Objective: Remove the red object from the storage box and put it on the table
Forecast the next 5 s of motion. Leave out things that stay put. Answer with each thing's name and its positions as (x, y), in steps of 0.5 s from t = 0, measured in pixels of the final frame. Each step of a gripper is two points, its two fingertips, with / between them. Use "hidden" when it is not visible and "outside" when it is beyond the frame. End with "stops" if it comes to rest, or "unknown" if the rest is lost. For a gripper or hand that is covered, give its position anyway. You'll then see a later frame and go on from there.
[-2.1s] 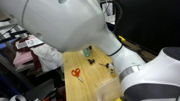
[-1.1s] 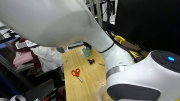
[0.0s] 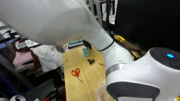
small red-handled cutting pliers: hidden hidden hidden hidden hidden hidden (146, 95) (148, 94) (149, 90) hidden hidden
black two-finger gripper: outside outside outside outside outside outside (151, 100)/(153, 96) (153, 99)/(154, 94) (154, 94)/(156, 90) (155, 92)/(157, 88) (155, 92)/(156, 88)

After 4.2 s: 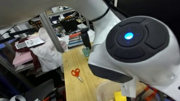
black two-finger gripper: (155, 93)/(157, 88) (155, 92)/(156, 88) (155, 92)/(156, 88) (155, 92)/(156, 88) (155, 92)/(156, 88) (155, 88)/(156, 84) (154, 88)/(155, 84) (153, 90)/(154, 86) (153, 91)/(154, 87) (152, 90)/(153, 86) (147, 85)/(148, 81)

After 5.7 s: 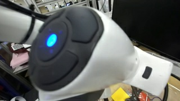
small red-handled cutting pliers: hidden hidden (107, 63) (103, 61) (99, 60) (95, 66) (91, 67) (90, 67) (92, 68) (102, 71) (102, 70)
black two-finger gripper: (134, 75)/(135, 71) (124, 70)/(125, 66) (115, 67)/(116, 63) (108, 63)/(109, 59) (104, 61)/(105, 58) (102, 68)/(103, 64) (100, 68)/(100, 65) (99, 68)/(99, 65) (100, 68)/(101, 65) (107, 73)/(108, 69) (107, 74)/(109, 67)

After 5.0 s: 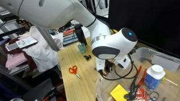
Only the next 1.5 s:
black two-finger gripper: (107, 74)/(109, 67) (108, 75)/(110, 65) (111, 70)/(112, 61) (107, 64)/(108, 55)

